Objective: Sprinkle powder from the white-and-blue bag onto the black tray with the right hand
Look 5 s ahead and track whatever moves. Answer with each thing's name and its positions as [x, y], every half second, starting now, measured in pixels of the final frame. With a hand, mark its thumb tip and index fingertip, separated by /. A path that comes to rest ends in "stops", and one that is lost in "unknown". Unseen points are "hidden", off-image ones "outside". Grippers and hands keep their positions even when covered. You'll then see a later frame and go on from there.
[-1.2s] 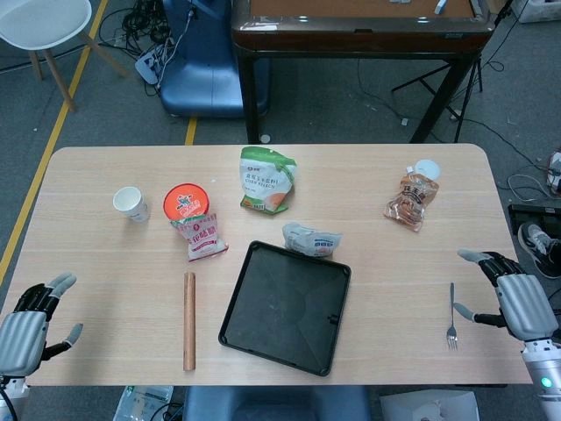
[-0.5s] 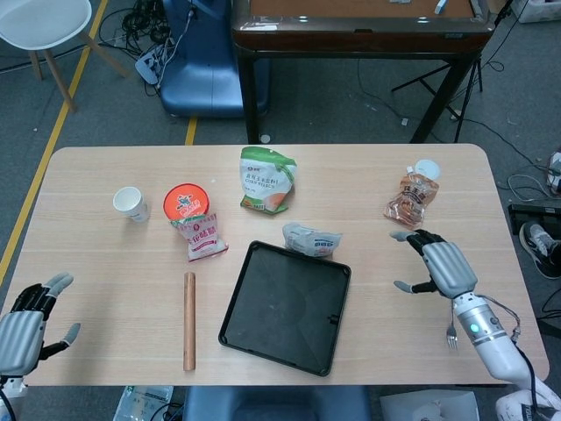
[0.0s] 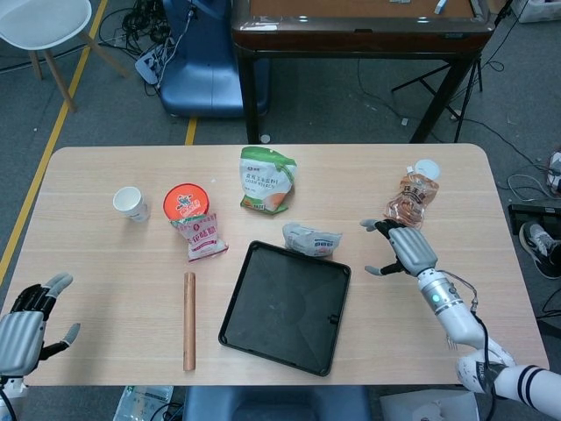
white-and-blue bag: [311, 240] [311, 240] [311, 240] [310, 240] [314, 233] [320, 230] [323, 240] [330, 242] [331, 241] [333, 243] [337, 246]
left robot hand: [78, 325]/[72, 278] [76, 324]/[69, 277] [74, 324]/[67, 277] [70, 324]/[63, 276] [71, 323]/[64, 276] [70, 323]/[63, 276] [71, 324]/[64, 277] [69, 325]/[61, 278] [66, 326]/[57, 281] stops
right robot hand: [366, 268]/[360, 223] [345, 255]/[342, 215] [323, 257]/[316, 217] [312, 259]/[305, 220] [313, 250]/[306, 222] [322, 245]/[313, 219] [331, 251]/[319, 228] [337, 249]/[325, 231] [333, 250]/[318, 236] [333, 251]/[317, 240] [338, 252]/[322, 243]

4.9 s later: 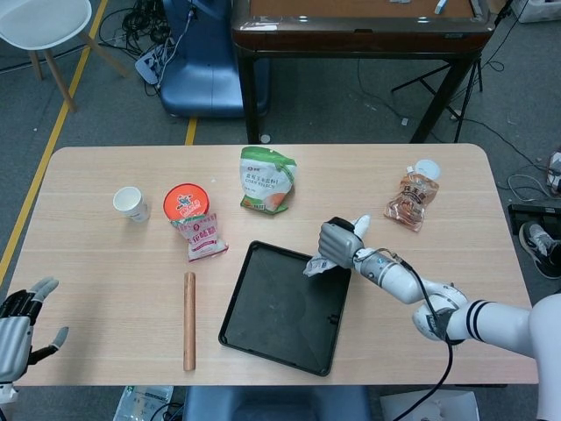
white-and-blue bag: [337, 246] [335, 244] [332, 245] [325, 237] [329, 225] [327, 225] [317, 233] [314, 243] [314, 248] stops
left robot hand: [67, 328]/[58, 282] [65, 329]/[56, 283] [68, 328]/[58, 282] [72, 326]/[64, 281] [73, 327]/[66, 281] [75, 327]/[67, 281] [76, 327]/[68, 281] [77, 326]/[69, 281] [77, 326]/[69, 281] [76, 324]/[68, 279] [74, 322]/[66, 275]
right robot hand: [338, 253]/[323, 244] [335, 250]/[318, 242] [333, 252]/[317, 239] [332, 248]/[319, 227] [328, 240]/[325, 215] [325, 242]/[326, 216] [320, 248]/[318, 221] [321, 252]/[314, 227] [327, 260]/[315, 232] [338, 267]/[325, 236] [384, 265]/[376, 237]

